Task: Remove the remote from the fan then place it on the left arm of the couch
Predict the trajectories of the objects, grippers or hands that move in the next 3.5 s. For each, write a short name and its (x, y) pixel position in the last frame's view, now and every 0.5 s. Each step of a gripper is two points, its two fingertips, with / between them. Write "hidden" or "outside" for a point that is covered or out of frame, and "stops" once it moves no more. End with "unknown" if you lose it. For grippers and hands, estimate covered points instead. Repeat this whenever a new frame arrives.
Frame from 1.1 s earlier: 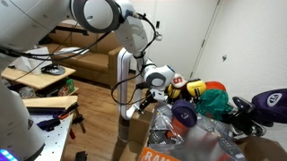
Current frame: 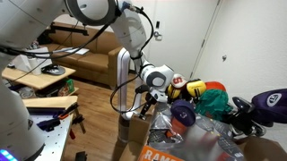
gripper: (140, 118)/(142, 116) (143, 121)/(145, 119) (144, 121)/(145, 119) (145, 121)/(146, 118) (147, 119)/(148, 116) (145, 118)/(148, 113) (137, 116)/(143, 109) (126, 112)/(132, 106)

